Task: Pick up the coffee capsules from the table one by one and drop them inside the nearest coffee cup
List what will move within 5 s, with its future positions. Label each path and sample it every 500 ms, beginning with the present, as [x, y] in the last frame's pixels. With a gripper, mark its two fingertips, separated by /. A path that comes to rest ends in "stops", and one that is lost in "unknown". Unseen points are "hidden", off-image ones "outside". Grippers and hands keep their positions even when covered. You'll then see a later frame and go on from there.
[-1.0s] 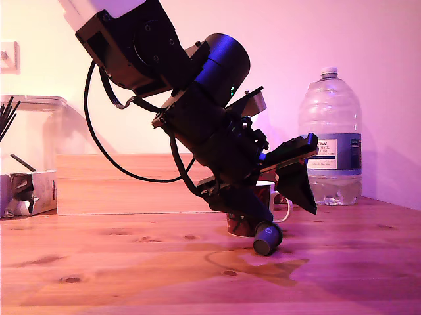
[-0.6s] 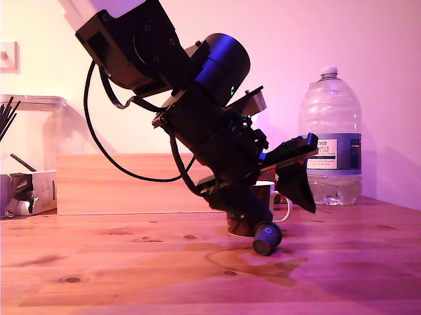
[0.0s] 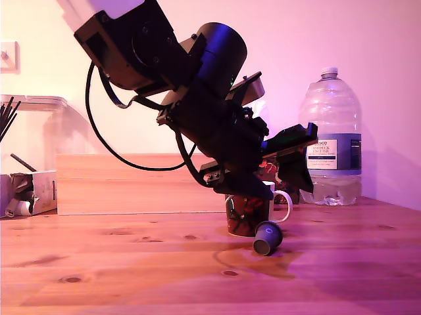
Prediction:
dark coffee capsule: [268, 238] [268, 238] [268, 238] [268, 238] [268, 238] [268, 238] [267, 238] [264, 220] [261, 198] [258, 175] [255, 152]
black robot gripper: [272, 199]/[312, 193] [249, 213]/[289, 210] [236, 220]/[276, 220] [239, 228]/[279, 228] [244, 237]/[283, 239] [248, 246]/[285, 248] [255, 246]/[274, 248] [255, 228]/[270, 229] [253, 206]/[267, 206] [251, 184]/[263, 184] [249, 162]/[260, 161]

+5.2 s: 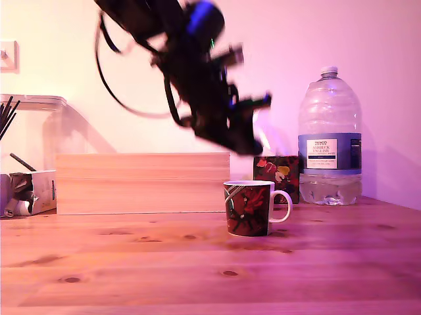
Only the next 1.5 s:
black robot gripper: [248, 155]/[259, 154] [243, 159]/[261, 158] [237, 163]/[263, 162] [235, 165]/[264, 163]

